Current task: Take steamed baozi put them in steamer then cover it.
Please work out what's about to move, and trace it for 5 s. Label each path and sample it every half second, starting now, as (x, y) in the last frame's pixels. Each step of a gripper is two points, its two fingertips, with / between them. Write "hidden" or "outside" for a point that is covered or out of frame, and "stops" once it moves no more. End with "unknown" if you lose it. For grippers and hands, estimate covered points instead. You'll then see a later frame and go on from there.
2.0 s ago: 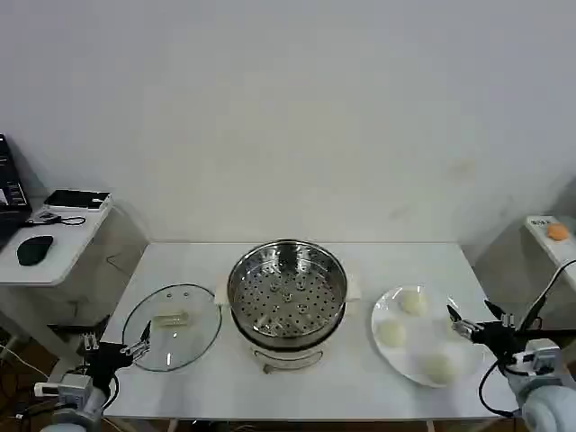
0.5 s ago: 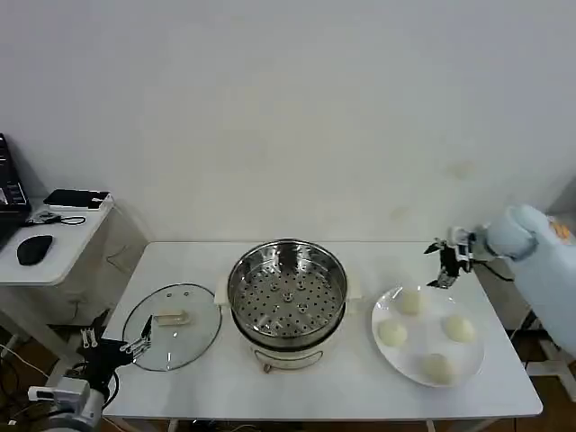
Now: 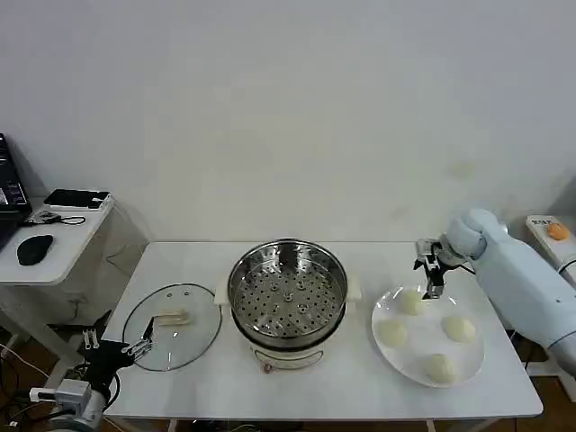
white steamed baozi: (412, 301) (412, 301) (412, 301) (413, 296) (413, 291) (405, 280) (363, 242) (324, 216) (294, 233) (287, 247) (287, 255)
robot's left gripper: (115, 307)/(153, 313) (118, 309)/(155, 315) (119, 311)/(156, 317) (120, 313)/(156, 319) (121, 313)/(157, 320) (124, 310)/(161, 317) (125, 310)/(161, 317) (124, 312)/(161, 318) (125, 318)/(162, 324) stops
robot's right gripper: (418, 301)/(412, 276) (419, 315)/(412, 290) (417, 319)/(411, 294) (414, 319)/(409, 294) (414, 314)/(410, 293) (406, 290)/(402, 268) (362, 237)/(359, 214) (320, 228)/(312, 205) (298, 248)/(279, 229) (300, 259)/(276, 248) (300, 267)/(275, 260)

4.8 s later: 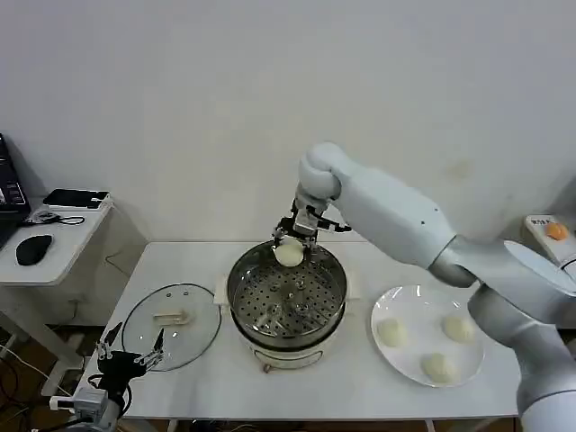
white steamed baozi: (289, 252) (284, 260) (283, 266) stops
robot's left gripper: (127, 319)/(163, 325) (128, 322)/(164, 327) (129, 322)/(164, 328) (128, 323)/(164, 329) (130, 322)/(166, 328) (133, 317)/(169, 324) (137, 316)/(173, 323) (138, 320)/(174, 327) (138, 323)/(173, 331) stops
robot's right gripper: (301, 263)/(276, 255) (295, 271)/(270, 264) (295, 274)/(271, 268) (296, 274)/(269, 267) (288, 256)/(260, 242) (311, 231)/(294, 203) (366, 257)/(358, 227) (386, 294)/(381, 266) (389, 326)/(384, 299) (393, 342)/(387, 315) (395, 349)/(389, 323)

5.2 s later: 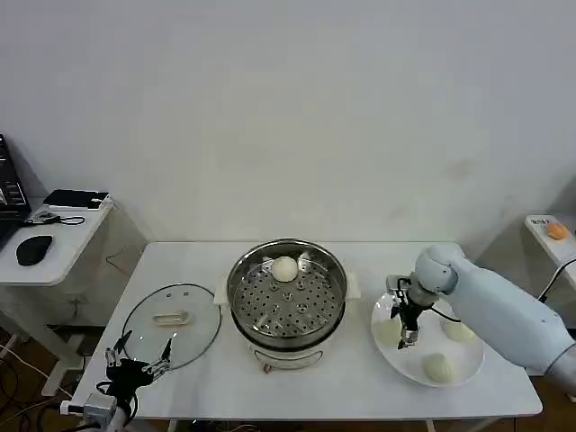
white steamed baozi: (392, 333) (391, 332) (392, 328) (381, 304) (362, 265) (338, 238) (297, 256) (262, 275) (253, 291) (250, 297) (251, 297)
robot's left gripper: (136, 328)/(171, 335) (136, 328)/(171, 335) (136, 329)/(171, 335) (140, 323)/(175, 330) (137, 320)/(173, 326) (133, 316)/(170, 321) (133, 312)/(169, 318) (134, 313)/(170, 318) stops
robot's right gripper: (394, 350)/(388, 324) (392, 351)/(387, 324) (392, 348)/(387, 323) (398, 330)/(393, 305) (381, 276)/(376, 250) (334, 255)/(328, 228) (288, 270)/(281, 244) (262, 295)/(254, 269) (255, 307)/(247, 283) (255, 313)/(247, 286) (264, 298)/(255, 271)

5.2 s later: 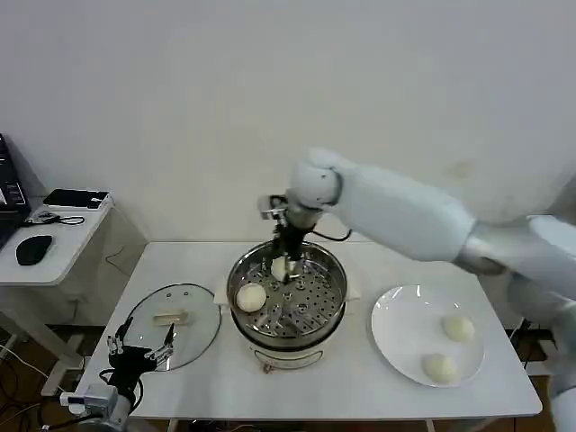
white steamed baozi: (438, 367) (438, 367) (438, 367) (438, 367) (438, 367) (438, 367) (438, 367) (438, 367) (438, 367) (438, 362) (428, 329)
robot's left gripper: (137, 314)/(173, 319) (143, 315)/(179, 321) (146, 318)/(181, 324) (148, 322)/(183, 329) (144, 323)/(179, 329) (145, 323)/(180, 330) (146, 325)/(180, 331) (144, 326)/(179, 332) (147, 326)/(181, 332) (147, 325)/(181, 331) (149, 320)/(183, 326)
robot's right gripper: (280, 287)/(271, 259) (348, 278)/(339, 249) (406, 313)/(396, 283) (429, 354)/(417, 323) (438, 367)/(426, 337) (443, 377)/(431, 347) (446, 383)/(434, 353) (445, 386)/(433, 356) (445, 386)/(434, 359) (443, 384)/(434, 359) (438, 359)/(430, 334)

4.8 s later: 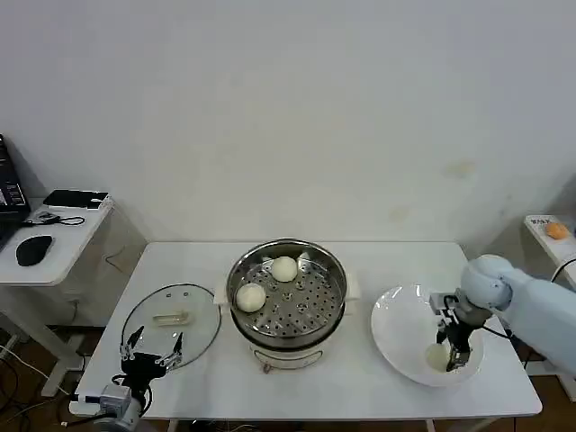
white steamed baozi: (439, 356) (411, 288) (342, 233) (322, 263) (303, 294) (286, 319) stops
robot's left gripper: (148, 323)/(182, 329) (148, 321)/(181, 326) (143, 324)/(177, 329) (142, 329)/(178, 333) (142, 326)/(177, 331) (142, 323)/(178, 328) (143, 325)/(179, 330) (147, 323)/(182, 328) (154, 317)/(189, 323) (166, 318)/(200, 325) (163, 322)/(197, 328)
robot's right gripper: (443, 375)/(435, 350) (412, 305)/(406, 281) (343, 249)/(335, 225) (304, 275)/(283, 255) (298, 315)/(271, 304) (301, 327)/(273, 320) (305, 333)/(272, 325) (305, 320)/(273, 308) (334, 277)/(316, 249) (412, 292)/(405, 262) (447, 323)/(440, 295)

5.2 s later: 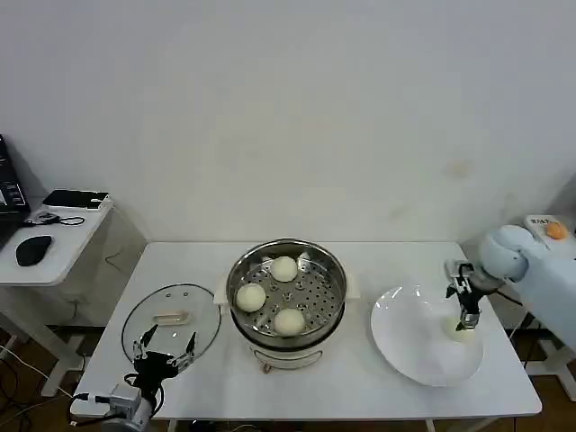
white steamed baozi: (459, 328) (459, 328) (459, 328) (459, 328) (457, 328) (457, 326) (449, 307) (402, 269) (358, 261) (332, 275) (305, 288)
robot's left gripper: (162, 322)/(195, 328) (162, 325)/(195, 331) (163, 326)/(196, 333) (163, 328)/(196, 335) (161, 329)/(194, 335) (163, 329)/(196, 335) (164, 325)/(197, 331) (159, 319)/(192, 326) (149, 306)/(183, 313) (142, 303)/(177, 309) (144, 304)/(179, 310)
robot's right gripper: (452, 331)/(444, 302) (456, 338)/(448, 310) (463, 342)/(454, 315) (462, 346)/(453, 319) (459, 344)/(450, 317) (458, 341)/(452, 323) (457, 326)/(452, 308) (404, 283)/(401, 264) (334, 259)/(331, 239) (300, 281)/(295, 262) (306, 303)/(300, 284)

